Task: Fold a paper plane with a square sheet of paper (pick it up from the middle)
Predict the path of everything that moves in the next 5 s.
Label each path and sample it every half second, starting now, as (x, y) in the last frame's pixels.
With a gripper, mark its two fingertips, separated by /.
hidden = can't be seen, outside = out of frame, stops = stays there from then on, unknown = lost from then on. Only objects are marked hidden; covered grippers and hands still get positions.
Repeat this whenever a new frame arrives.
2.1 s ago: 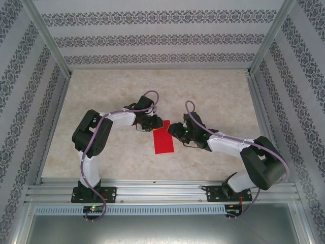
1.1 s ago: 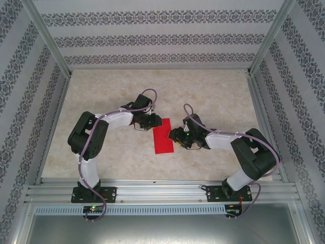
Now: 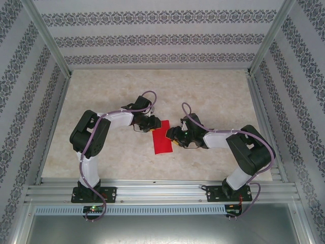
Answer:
robot's left gripper: (156, 129)/(160, 127) (156, 129)/(160, 127) (156, 129)/(161, 128) (155, 124)/(160, 123) (158, 145)/(165, 149) (162, 152)/(169, 161) (164, 150)/(167, 153) (165, 150)/(167, 152) (162, 149)/(168, 157) (163, 149)/(165, 151) (164, 148)/(165, 148)

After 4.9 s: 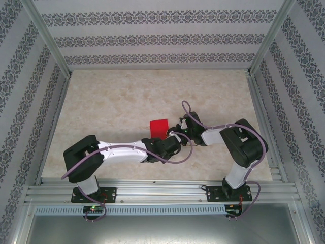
robot's left gripper: (165, 148)/(165, 148) (161, 147)/(161, 147) (159, 145)/(160, 145) (158, 144)/(158, 144) (155, 142)/(155, 142) stops
robot's right gripper: (166, 136)/(168, 138) (171, 129)/(173, 131) (161, 128)/(162, 129) (162, 132)/(163, 132) (162, 132)/(164, 133) (162, 132)/(163, 133) (162, 132)/(163, 133) (162, 132)/(163, 133) (161, 132)/(163, 133) (162, 128)/(165, 129) (168, 137)/(169, 138)

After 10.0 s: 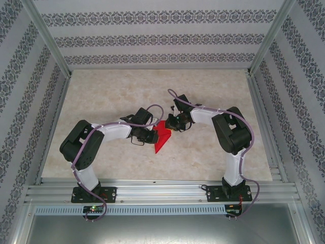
robot's right gripper: (166, 128)/(168, 129) (166, 128)/(168, 129) (166, 128)/(167, 129) (166, 128)/(167, 129) (166, 128)/(167, 129) (166, 124)/(169, 125) (170, 142)/(170, 142) (160, 148)/(160, 148) (160, 149)/(160, 149) (161, 150)/(161, 150) (157, 149)/(157, 149)

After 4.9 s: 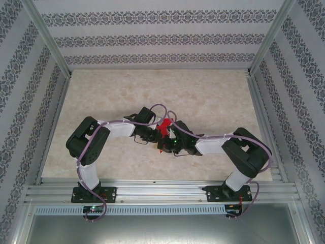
robot's right gripper: (157, 148)/(157, 148) (159, 151)/(159, 151) (163, 143)/(164, 143) (163, 145)/(163, 145) (164, 141)/(164, 141) (166, 137)/(166, 137) (166, 138)/(167, 138) (170, 132)/(170, 132) (171, 132)/(171, 132) (172, 132)/(172, 132) (172, 129)/(172, 129)

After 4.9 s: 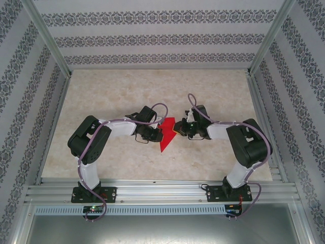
robot's left gripper: (161, 140)/(162, 140) (161, 140)/(162, 140) (155, 133)/(160, 133) (167, 146)/(168, 146) (165, 149)/(166, 149) (163, 150)/(163, 150) (159, 154)/(159, 154) (166, 145)/(167, 144) (160, 151)/(161, 151) (158, 148)/(159, 148) (160, 147)/(161, 147)
robot's right gripper: (173, 130)/(173, 130) (170, 135)/(170, 135) stops

